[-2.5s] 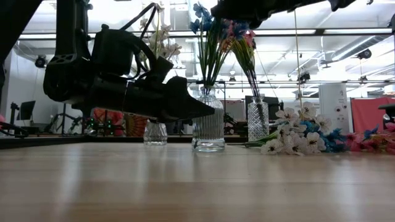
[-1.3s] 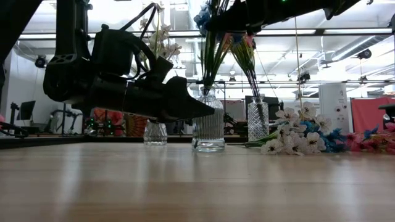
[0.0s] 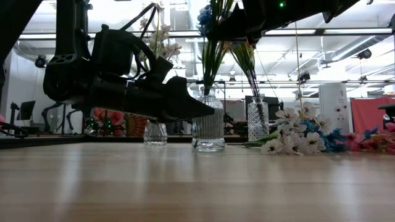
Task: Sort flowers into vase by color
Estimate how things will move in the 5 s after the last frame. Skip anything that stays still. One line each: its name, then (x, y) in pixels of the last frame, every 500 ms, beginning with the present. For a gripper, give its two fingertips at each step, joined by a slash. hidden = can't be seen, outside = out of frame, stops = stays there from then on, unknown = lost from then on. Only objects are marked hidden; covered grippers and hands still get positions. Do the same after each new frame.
blue flower bouquet: (214, 30) (215, 30) (215, 30) (215, 30) (215, 30) (215, 33) (214, 37) (213, 42) (211, 45) stops
robot's right gripper: (209, 37)/(209, 37) (209, 36)/(211, 38) (215, 16)/(217, 21) (216, 12)/(217, 14) (215, 16)/(215, 17) (213, 21)/(214, 22) (206, 35)/(206, 36) (202, 44)/(203, 45) (203, 48)/(203, 49) (203, 48)/(204, 49) (207, 38)/(209, 44)

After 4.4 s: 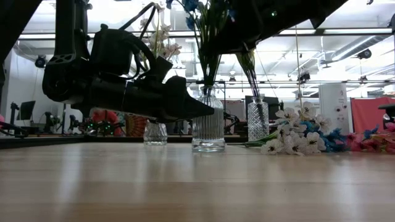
blue flower bouquet: (211, 47) (210, 46) (210, 45) (210, 46) (209, 49) (208, 52) (208, 56) (207, 59) stops
robot's right gripper: (203, 49)/(204, 50) (205, 43)/(207, 48) (211, 30)/(212, 35) (211, 34)/(211, 34) (211, 40)/(211, 40) (208, 51)/(208, 51) (206, 60)/(206, 60) (205, 67)/(205, 68) (204, 66)/(204, 67) (205, 53)/(207, 57) (212, 35)/(213, 41)

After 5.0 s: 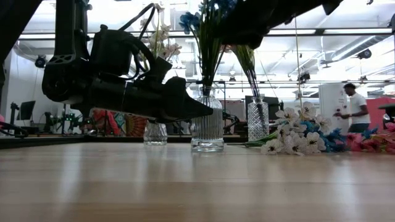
robot's left gripper: (199, 113)/(209, 111) (199, 113)/(209, 111) (198, 113)/(209, 110) (198, 113)/(209, 111) (198, 114)/(209, 111) (198, 114)/(209, 111) (198, 114)/(209, 112) (198, 114)/(209, 112) (195, 115)/(207, 112) (194, 114)/(206, 110) (189, 109)/(202, 106)
robot's right gripper: (212, 35)/(213, 41) (222, 13)/(223, 21) (209, 26)/(214, 30) (199, 37)/(206, 37) (204, 38)/(206, 38) (202, 42)/(202, 42) (204, 47)/(204, 47) (205, 45)/(205, 45) (203, 44)/(207, 45) (204, 41)/(210, 43) (209, 31)/(215, 34)

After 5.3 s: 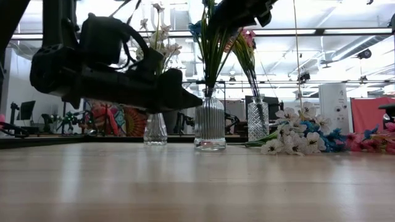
white flower bouquet: (289, 133) (289, 133) (289, 133) (289, 133) (289, 133) (289, 133) (289, 133) (289, 134) (291, 136) (298, 129) (308, 108)
robot's left gripper: (188, 104)/(200, 102) (181, 67)/(194, 64) (165, 78)/(169, 73) (158, 73)/(163, 67) (159, 86)/(164, 85) (162, 88)/(166, 87) (166, 82)/(170, 82) (164, 81)/(170, 82) (164, 81)/(170, 82) (164, 81)/(170, 81) (167, 74)/(173, 74)
robot's right gripper: (212, 25)/(218, 29) outside/(228, 7) (259, 3)/(258, 12) (276, 31)/(275, 38) (284, 54)/(285, 60) (295, 72)/(298, 78) (279, 89)/(284, 93) (262, 120)/(269, 120) (257, 147)/(264, 145) (263, 146)/(266, 146) (264, 128)/(264, 128)

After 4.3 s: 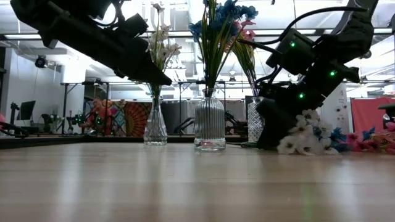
white flower bouquet: (294, 137) (304, 116) (314, 95) (324, 74) (343, 62) (354, 59) (332, 48) (307, 32) (281, 15) (273, 11) (265, 7)
blue flower bouquet: (313, 138) (315, 136) (317, 134) (320, 131) (304, 136) stops
robot's left gripper: (164, 81)/(170, 82) (167, 75)/(173, 75) (158, 76)/(160, 80) (111, 50)/(109, 54) (106, 22)/(99, 14) (139, 2)/outside outside (175, 8)/outside (182, 25)/(188, 12) (183, 27)/(189, 18) (186, 28)/(190, 23)
robot's right gripper: (260, 146)/(265, 145) (263, 141)/(263, 141) (270, 105)/(271, 105) (290, 80)/(290, 81) (320, 67)/(320, 68) (361, 55)/(361, 56) (345, 54)/(345, 55) (310, 34)/(310, 36) (282, 13)/(281, 15) (276, 13)/(276, 14) outside

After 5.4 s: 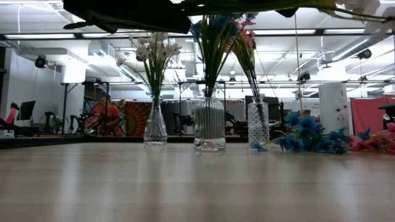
robot's left gripper: (188, 26)/(188, 26) (183, 34)/(183, 34) (164, 21)/(164, 21) outside outside outside outside outside outside (134, 52)/(130, 43) (134, 61)/(134, 58)

